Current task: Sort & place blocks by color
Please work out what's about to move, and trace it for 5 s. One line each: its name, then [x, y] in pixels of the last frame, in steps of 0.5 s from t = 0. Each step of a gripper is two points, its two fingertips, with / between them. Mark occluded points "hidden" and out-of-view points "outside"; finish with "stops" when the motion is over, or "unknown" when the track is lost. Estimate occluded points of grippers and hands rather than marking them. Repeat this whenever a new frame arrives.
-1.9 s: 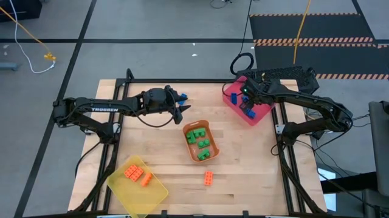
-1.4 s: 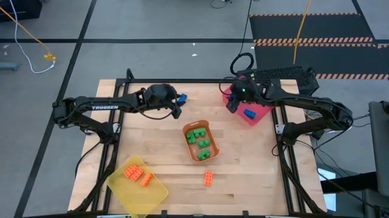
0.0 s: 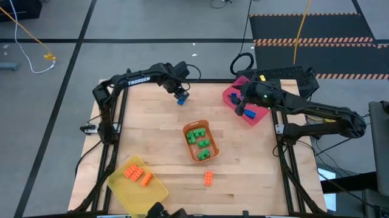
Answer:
blue block: [182, 99] [182, 99] [182, 99] [182, 100] [182, 100] [180, 100] [179, 101] [164, 93] [149, 86] stops
robot's left gripper: [174, 90]/[180, 95] [179, 94]/[184, 98] [179, 97]/[184, 101] [178, 98]/[183, 102] [178, 97]/[183, 101] [178, 97]/[183, 101] [177, 97]/[182, 101] [178, 100]/[178, 100] [173, 96]/[173, 96] [151, 80]/[155, 86] [144, 78]/[149, 86]

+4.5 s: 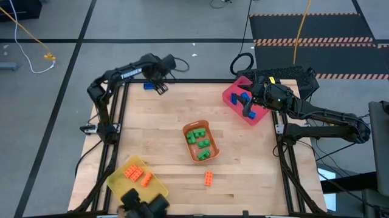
blue block: [149, 86] [149, 86] [149, 86] [149, 86] [147, 88] [145, 91] [144, 91] [143, 89] [159, 83] [200, 87] [213, 93]
robot's left gripper: [151, 80]/[155, 86] [144, 78]/[149, 86] [144, 79]/[148, 87] [146, 82]/[150, 90] [146, 85]/[150, 93] [146, 86]/[150, 94] [147, 88]/[149, 92] [142, 86]/[143, 90] [159, 78]/[161, 82] [200, 81]/[200, 87] [216, 89]/[216, 95]
robot's right gripper: [234, 93]/[238, 86] [234, 94]/[238, 86] [234, 94]/[238, 86] [234, 94]/[238, 86] [234, 94]/[238, 86] [234, 94]/[238, 86] [234, 94]/[238, 86] [234, 94]/[238, 86] [234, 94]/[238, 86] [222, 94]/[226, 86] [223, 98]/[226, 87]

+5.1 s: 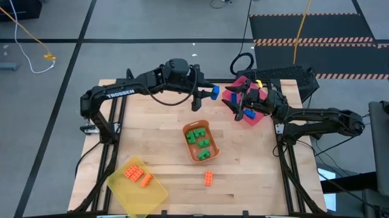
blue block: [215, 93] [219, 95] [220, 97] [219, 96] [236, 83] [244, 83] [241, 95] stops
robot's left gripper: [215, 87]/[216, 93] [218, 90]/[219, 96] [220, 93]/[220, 99] [219, 89]/[220, 98] [200, 84]/[202, 94] [201, 95]/[203, 102] [200, 95]/[202, 102] [187, 108]/[188, 115] [191, 125]/[193, 132] [189, 123]/[192, 131] [189, 134]/[193, 142]
robot's right gripper: [223, 98]/[226, 87] [219, 100]/[223, 87] [218, 103]/[219, 90] [218, 98]/[219, 93] [234, 82]/[238, 79] [246, 83]/[251, 80] [242, 83]/[253, 76] [226, 110]/[228, 97] [224, 122]/[226, 107] [214, 154]/[211, 138] [216, 178]/[208, 166]

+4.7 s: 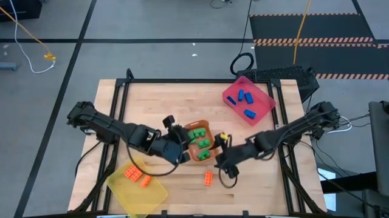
orange block: [208, 178] [208, 178] [208, 178] hidden hidden hidden hidden [214, 128] [214, 128] [211, 127] [210, 127]
robot's left gripper: [191, 129]/[194, 137] [187, 138]/[192, 145] [188, 149]/[192, 155] [188, 148]/[193, 154] [189, 148]/[193, 155] [191, 145]/[195, 153] [195, 141]/[200, 148] [202, 130]/[207, 138] [201, 120]/[211, 133] [206, 121]/[216, 133] [209, 123]/[215, 129]
robot's right gripper: [214, 165]/[209, 150] [216, 181]/[207, 171] [214, 184]/[205, 177] [212, 182]/[203, 175] [212, 179]/[208, 176] [210, 169]/[207, 165] [215, 137]/[215, 132] [214, 128]/[215, 123] [213, 129]/[214, 125] [210, 128]/[211, 124] [210, 129]/[211, 125]

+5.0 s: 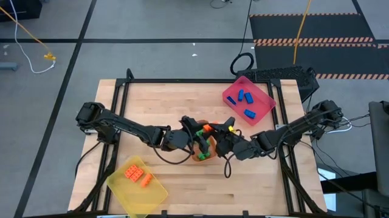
orange block: [210, 127] [208, 125] [203, 130] [194, 140] [185, 150] [167, 170] [156, 182] hidden hidden hidden [156, 198]
robot's left gripper: [209, 123]/[215, 129] [212, 125]/[214, 128] [203, 126]/[205, 129] [196, 135]/[199, 139] [187, 149]/[189, 153] [169, 167]/[171, 170] [148, 191]/[151, 194] [140, 193]/[143, 196] [137, 193]/[144, 197] [153, 177]/[160, 182] [171, 160]/[177, 165]
robot's right gripper: [210, 129]/[211, 125] [210, 130]/[213, 119] [217, 121]/[222, 111] [228, 108]/[235, 97] [234, 113]/[241, 101] [235, 115]/[241, 103] [236, 115]/[242, 103] [236, 115]/[242, 103] [236, 116]/[242, 104] [234, 127]/[236, 113] [227, 121]/[231, 110]

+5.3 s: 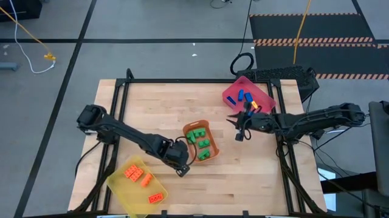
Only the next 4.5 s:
robot's left gripper: [181, 162]/[182, 164] [187, 163]/[187, 163] [191, 160]/[191, 160] [194, 160]/[194, 161] [196, 158]/[196, 158] [196, 157]/[197, 157] [189, 146]/[189, 146] [192, 118]/[193, 118] [185, 114]/[185, 115] [160, 117]/[160, 117]
robot's right gripper: [227, 118]/[227, 115] [220, 125]/[220, 125] [212, 131]/[212, 131] [209, 131]/[209, 131] [209, 132]/[209, 132] [209, 131]/[209, 131] [211, 127]/[211, 127] [228, 122]/[228, 122] [242, 119]/[242, 119] [248, 123]/[248, 123]

